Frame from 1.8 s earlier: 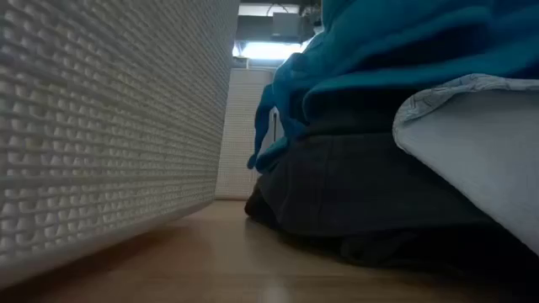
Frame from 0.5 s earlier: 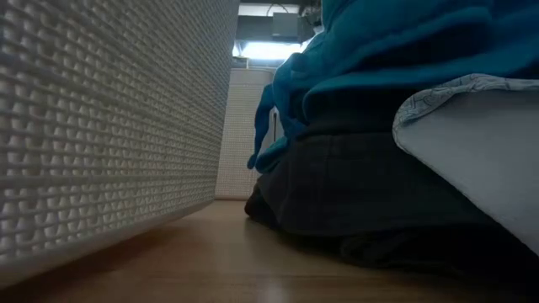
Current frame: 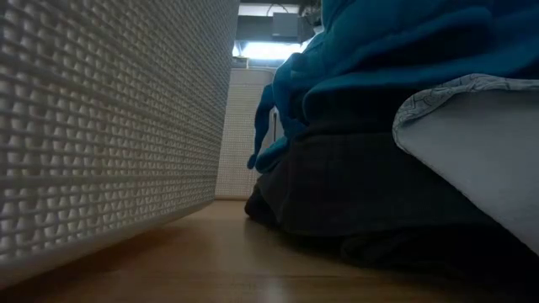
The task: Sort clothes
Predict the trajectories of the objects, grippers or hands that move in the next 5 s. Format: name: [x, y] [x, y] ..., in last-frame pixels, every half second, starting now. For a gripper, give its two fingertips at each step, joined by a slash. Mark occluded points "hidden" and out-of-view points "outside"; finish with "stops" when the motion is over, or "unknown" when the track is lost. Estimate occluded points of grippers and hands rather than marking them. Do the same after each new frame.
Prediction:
white woven basket: [109, 116] [109, 116] [109, 116] [109, 114] [109, 117] [110, 127] stops

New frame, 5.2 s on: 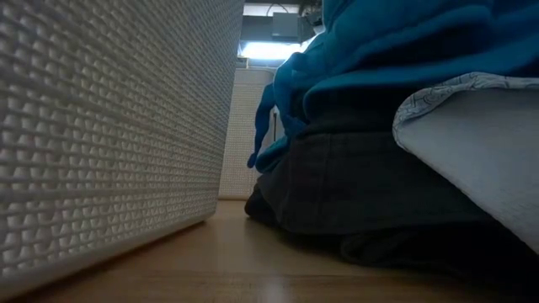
white garment: hidden hidden hidden [317, 38] [298, 45] [280, 54] [270, 60] [271, 85] [273, 86] stops

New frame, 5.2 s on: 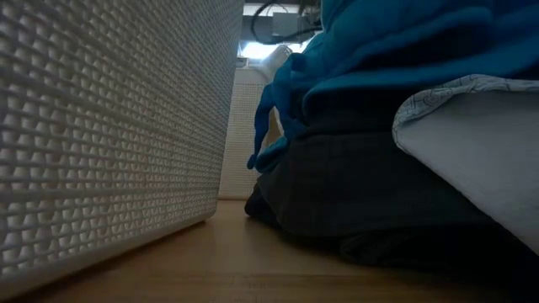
white garment: [275, 86] [275, 86] [275, 84] [271, 74] [269, 62] [268, 66] [267, 70] [267, 72] [266, 72] [264, 60] [253, 53]
black robot gripper: outside outside outside [275, 40]/[281, 45] [249, 19]/[258, 23] outside outside [318, 59]/[327, 61] [301, 62]/[309, 65] [286, 49]/[292, 54] [262, 32]/[269, 38]

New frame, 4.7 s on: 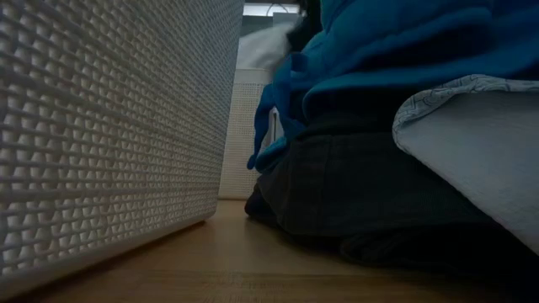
white garment: [263, 52] [247, 54] [241, 61] hidden hidden hidden hidden hidden hidden hidden hidden
black robot gripper: [283, 38]/[290, 45] [248, 29]/[256, 33] [246, 65]/[255, 65] [268, 46]/[276, 50] outside outside outside outside outside outside outside

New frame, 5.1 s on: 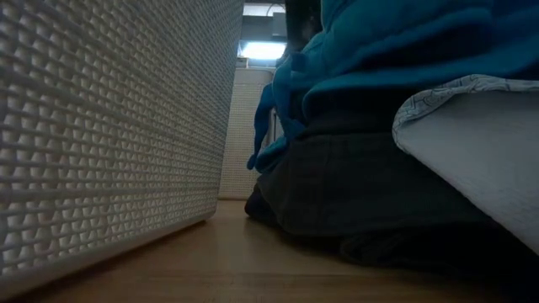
black garment: [303, 51] [275, 44] [254, 45] [249, 67] [250, 72] [251, 77] [251, 77] [251, 77] [251, 79] [251, 84] hidden
black robot gripper: outside outside outside [239, 52]/[248, 55] [251, 45]/[259, 49] [263, 38]/[271, 43] [294, 52]/[302, 56] [260, 61]/[275, 67] [239, 47]/[252, 50] [239, 64]/[252, 67] [231, 22]/[241, 24]

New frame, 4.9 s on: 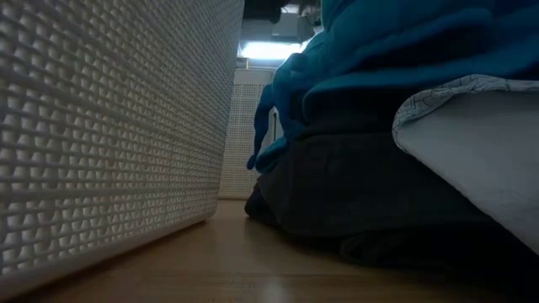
teal garment: [393, 56] [393, 56] [393, 56] [393, 56] [396, 57] [402, 60] [383, 54] [315, 16] hidden hidden hidden

